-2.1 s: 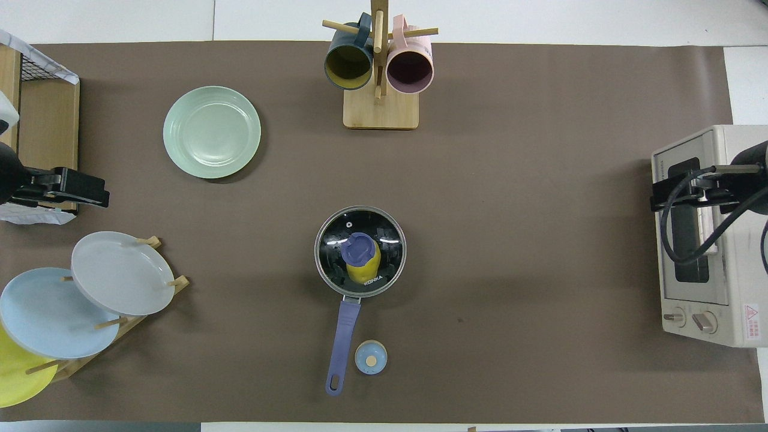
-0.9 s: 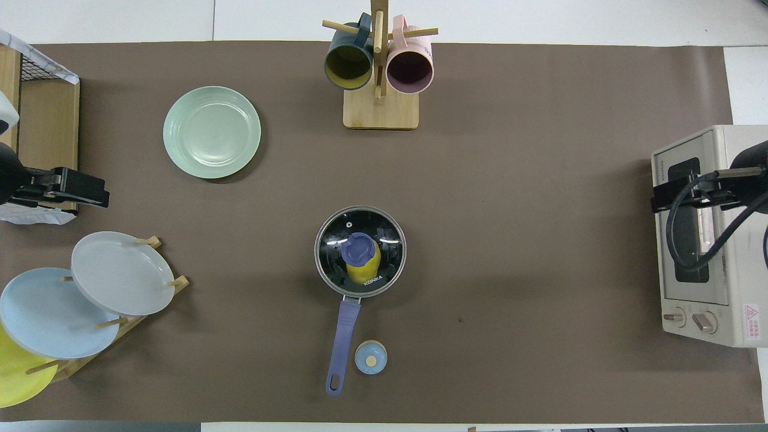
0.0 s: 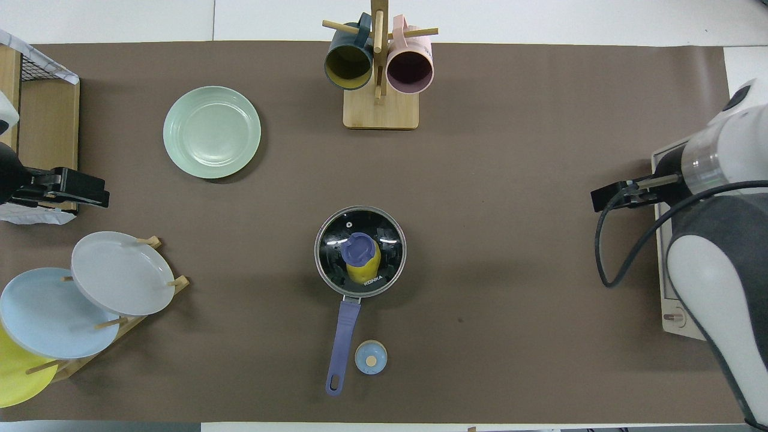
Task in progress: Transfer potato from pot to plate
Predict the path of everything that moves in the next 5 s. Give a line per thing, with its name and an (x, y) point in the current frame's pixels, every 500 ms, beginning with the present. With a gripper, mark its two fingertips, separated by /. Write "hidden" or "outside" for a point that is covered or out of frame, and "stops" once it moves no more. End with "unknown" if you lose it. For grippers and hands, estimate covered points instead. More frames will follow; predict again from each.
glass lid with blue knob: (360, 251) (360, 251) (360, 251) (360, 251) hidden hidden hidden hidden (448, 212) (522, 201) (538, 202)
robot's left gripper: (100, 198)/(32, 198) (100, 198)/(32, 198) (100, 198)/(32, 198) (88, 199)/(20, 202) (87, 200)/(19, 203) (87, 200)/(20, 203) (88, 201)/(21, 204) (91, 202)/(24, 204) (138, 210)/(72, 216) (326, 222)/(275, 238) (364, 225)/(320, 239)
robot's right gripper: (639, 198)/(582, 209) (609, 192)/(554, 203) (501, 204)/(446, 214) (393, 212)/(342, 216) (379, 229)/(330, 235) (381, 236)/(333, 243) (375, 237)/(343, 241) (383, 226)/(351, 231) (479, 175)/(448, 184) (543, 190)/(517, 201) (550, 182)/(525, 195)

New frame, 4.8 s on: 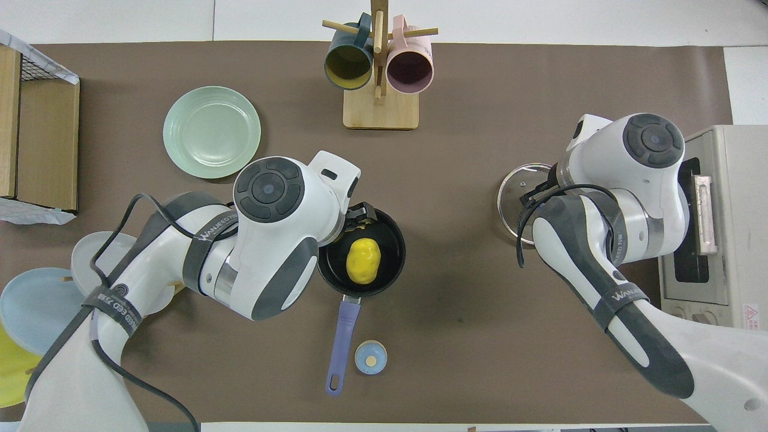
yellow potato: (362, 260) (362, 260) (362, 260) (362, 260) hidden hidden (352, 255) (303, 229) (225, 176) (201, 136) (204, 122)
robot's left gripper: (358, 220)/(313, 235) (372, 238)/(328, 248) (382, 254)/(338, 260) (389, 261)/(346, 265) (389, 261)/(348, 265) (381, 262)/(353, 264) (363, 254)/(335, 258) (325, 223)/(292, 230) (221, 165)/(189, 170) (207, 131)/(178, 132) (213, 122)/(186, 123)
robot's right gripper: (551, 183)/(526, 196) (553, 178)/(524, 194) (617, 159)/(566, 175) (706, 180)/(644, 190) (740, 182)/(676, 187) (749, 187)/(683, 188) (748, 183)/(682, 185) stops

